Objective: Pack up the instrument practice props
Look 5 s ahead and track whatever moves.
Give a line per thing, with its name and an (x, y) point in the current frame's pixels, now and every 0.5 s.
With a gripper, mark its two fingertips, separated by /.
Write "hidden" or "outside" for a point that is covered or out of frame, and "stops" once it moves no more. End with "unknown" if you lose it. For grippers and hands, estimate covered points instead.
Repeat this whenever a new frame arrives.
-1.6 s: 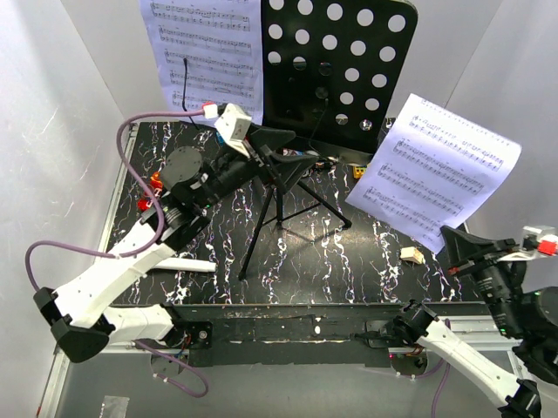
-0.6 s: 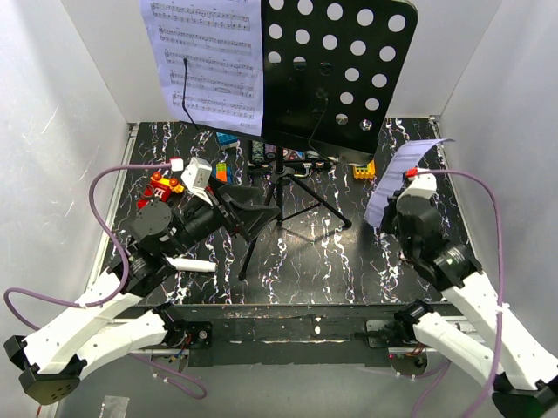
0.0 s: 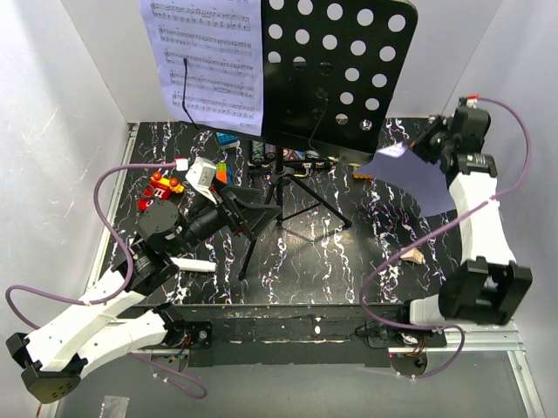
sheet music page: (417, 179) (393, 181) (385, 182) (400, 184) (407, 186) stops
robot's left gripper: (263, 192)/(280, 207) (266, 203)/(284, 215) (265, 208)/(282, 220) (264, 209)/(281, 221) (266, 214)/(283, 225) (264, 214)/(281, 225) (231, 202)/(251, 215) (173, 160)/(205, 166) (169, 113)/(208, 114) (168, 111)/(208, 113) (154, 106)/(190, 107)
robot's right gripper: (405, 140)/(405, 140) (399, 151)/(399, 151) (406, 204)/(406, 204) (421, 216)/(421, 216) (423, 215)/(425, 216) (422, 196)/(437, 209) (387, 198)/(401, 206) (352, 228)/(366, 222) (313, 213)/(330, 196) (265, 177)/(289, 157) (239, 137)/(273, 124)

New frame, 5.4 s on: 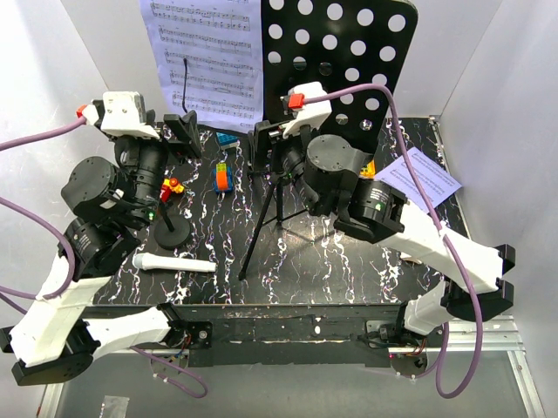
robot's left gripper: (158, 110)/(193, 110) (158, 110)/(193, 111) (170, 110)/(186, 111) (161, 103)/(195, 105) (160, 97)/(181, 96) (163, 97)/(188, 96) (174, 98)/(199, 98) (172, 98)/(198, 98) (164, 93)/(190, 92) (176, 88)/(189, 87) (182, 88)/(182, 88)
robot's right gripper: (251, 133)/(285, 124) (240, 135)/(270, 128) (247, 128)/(256, 126) (250, 130)/(250, 130) (264, 132)/(264, 132) (247, 135)/(270, 129) (235, 126)/(262, 119) (241, 121)/(246, 120) (244, 125)/(244, 125) (251, 123)/(251, 123) (252, 123)/(252, 123)

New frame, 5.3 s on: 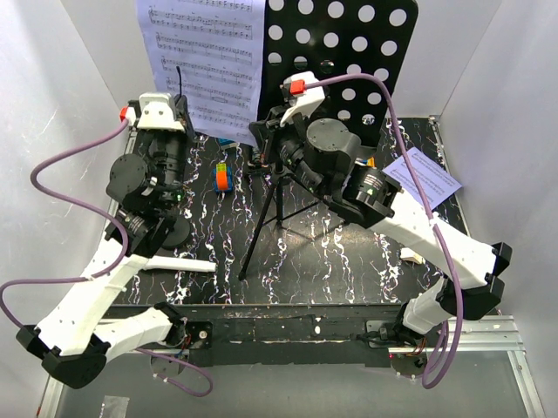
sheet music page: (205, 66) (221, 63) (350, 82) (402, 123) (390, 175) (388, 208) (374, 203) (378, 139) (380, 159) (389, 177) (406, 188)
black perforated music stand: (284, 102) (270, 96) stops
robot's left gripper: (181, 95)/(181, 95) (176, 97)/(176, 97) (177, 98)/(177, 98) (148, 106)/(186, 107) (142, 144)/(177, 147) (167, 166)/(197, 170) (186, 173)/(215, 178) (192, 181)/(221, 187) (203, 188)/(231, 193) (207, 196)/(233, 201) (208, 201)/(233, 205)
robot's right gripper: (253, 124)/(253, 124) (272, 120)/(272, 120) (362, 166)/(362, 166) (398, 207)/(398, 207) (416, 229)/(416, 229) (405, 224)/(405, 224) (417, 182)/(417, 182) (415, 147)/(415, 147) (404, 188)/(404, 188) (402, 212)/(402, 212) (415, 221)/(415, 221)

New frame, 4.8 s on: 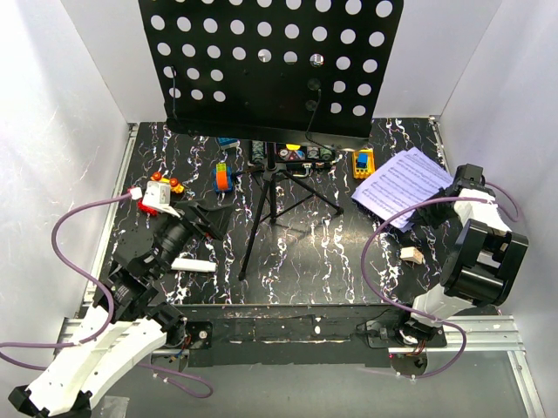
robot's left gripper: (208, 199)/(234, 204) (207, 203)/(232, 207) (206, 204)/(232, 209) (227, 189)/(253, 200) (250, 161)/(272, 173) (264, 138)/(279, 145) (274, 137)/(278, 139) stops
robot's right gripper: (410, 220)/(410, 220) (413, 221)/(417, 227) (406, 201)/(416, 215) (349, 200)/(360, 201) (323, 207)/(334, 205) (315, 199)/(325, 199) (302, 191)/(314, 191) (279, 178)/(296, 180) (273, 178)/(285, 177) (275, 175)/(282, 173) (271, 176)/(278, 171)

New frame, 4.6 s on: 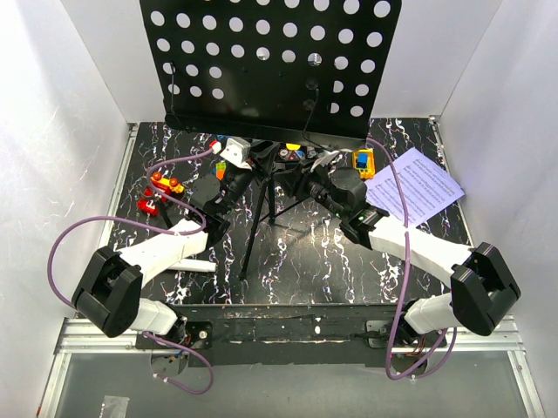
robot's right gripper: (275, 175)/(281, 173) (270, 177)/(276, 171) (272, 188)/(277, 181) (278, 191)/(304, 175) (288, 179)/(301, 188) (275, 166)/(283, 180) (271, 173)/(276, 182) (274, 173)/(277, 178) (273, 175)/(277, 179) (270, 179)/(278, 177) (275, 189)/(281, 182)

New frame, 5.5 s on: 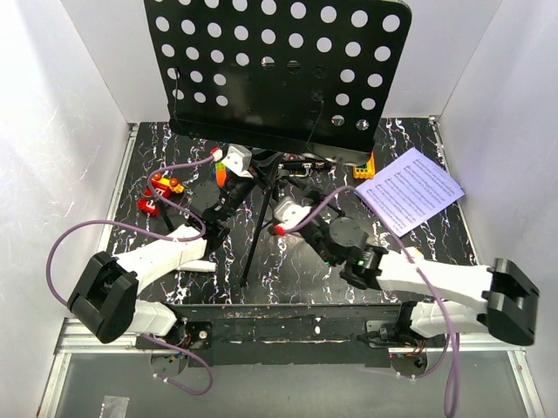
robot's left gripper: (277, 148)/(282, 150) (278, 147)/(282, 150) (279, 148)/(283, 150) (279, 148)/(283, 150) (278, 147)/(282, 150) (277, 147)/(281, 149) (277, 147)/(281, 150) (279, 148)/(283, 150) (274, 148)/(288, 155) (272, 139)/(287, 146) (276, 130)/(283, 133)
robot's right gripper: (273, 199)/(296, 176) (297, 188)/(316, 188) (284, 181)/(294, 189) (281, 180)/(289, 187) (279, 180)/(284, 184) (276, 185)/(283, 179) (278, 187)/(281, 181) (277, 187)/(301, 164) (294, 218)/(320, 200) (295, 227)/(321, 215) (296, 227)/(321, 215)

